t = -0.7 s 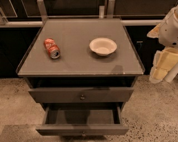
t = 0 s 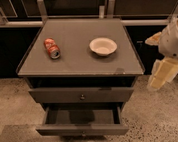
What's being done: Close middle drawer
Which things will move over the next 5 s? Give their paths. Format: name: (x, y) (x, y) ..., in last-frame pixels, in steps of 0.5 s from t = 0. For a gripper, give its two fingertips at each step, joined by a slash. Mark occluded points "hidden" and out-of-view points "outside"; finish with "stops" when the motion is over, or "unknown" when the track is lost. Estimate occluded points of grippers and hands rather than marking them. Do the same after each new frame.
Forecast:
robot gripper: (145, 42)/(150, 89) (130, 63)/(131, 115) (117, 87)/(114, 133) (107, 109)/(103, 141) (111, 114)/(107, 141) (117, 116)/(112, 141) (123, 125)/(117, 141) (116, 130)/(114, 141) (115, 135)/(115, 141) (116, 137)/(117, 141) (116, 134)/(118, 138)

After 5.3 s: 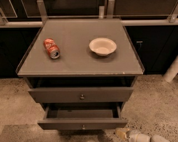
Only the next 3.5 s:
gray drawer with metal knob: (83, 116) (83, 112) (83, 109) (83, 107) stops
robot gripper: (116, 129)/(117, 133) (113, 122)/(113, 125) (111, 116)/(111, 119) (110, 115)/(110, 118) (112, 119)/(112, 122) (119, 125)/(118, 129) (122, 127)/(120, 132) (123, 127)/(119, 133)

